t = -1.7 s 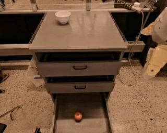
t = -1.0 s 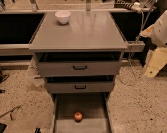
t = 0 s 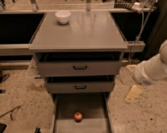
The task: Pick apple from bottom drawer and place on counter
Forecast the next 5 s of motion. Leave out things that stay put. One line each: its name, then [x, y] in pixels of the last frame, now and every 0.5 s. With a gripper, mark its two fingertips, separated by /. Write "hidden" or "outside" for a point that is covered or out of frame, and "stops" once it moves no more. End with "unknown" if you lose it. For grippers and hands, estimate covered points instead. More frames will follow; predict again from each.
robot gripper with yellow fingers: [126, 102]/[126, 67] [122, 107]/[124, 74] [116, 109]/[118, 79] [109, 114]/[111, 85] [100, 122]/[102, 96] [100, 123]/[102, 99] [100, 122]/[102, 99] [98, 123]/[99, 102] [95, 124]/[98, 105] [92, 126]/[94, 107] [87, 126]/[88, 108]

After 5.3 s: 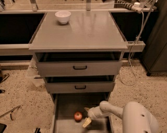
robot gripper with yellow fingers: [84, 127]/[84, 108] [83, 126]/[83, 108] [80, 125]/[80, 107] [78, 126]/[78, 107] [77, 126]/[77, 108] [76, 124]/[76, 109] [74, 122]/[74, 112] [76, 125]/[76, 109] [77, 126]/[77, 107] [76, 127]/[77, 108] [75, 127]/[76, 109]

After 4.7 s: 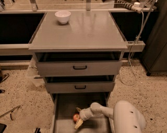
red apple: [77, 118] [77, 118] [76, 119] [76, 119] [76, 119] [79, 116] [83, 111] [83, 105] [84, 103] [84, 97] [85, 83]
robot gripper with yellow fingers: [76, 128]/[76, 108] [75, 127]/[75, 110] [74, 126]/[74, 112] [73, 125]/[74, 114] [73, 124]/[74, 114] [76, 121]/[76, 111] [80, 117]/[79, 106] [80, 112]/[79, 99] [80, 110]/[79, 97] [80, 104]/[79, 91] [81, 90]/[80, 77]

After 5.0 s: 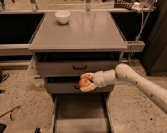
red apple: [85, 83] [85, 74] [85, 66] [87, 55] [90, 37] [88, 25] [76, 20] [65, 19] [65, 25] [68, 29] [69, 31]
robot gripper with yellow fingers: [81, 90]/[80, 77] [81, 81]/[80, 68] [81, 73]/[80, 60] [82, 62]/[81, 48] [86, 45]/[84, 30] [84, 33]/[82, 17] [71, 27]/[71, 12] [59, 26]/[60, 12] [60, 31]/[62, 19] [62, 34]/[64, 23] [63, 35]/[65, 25]

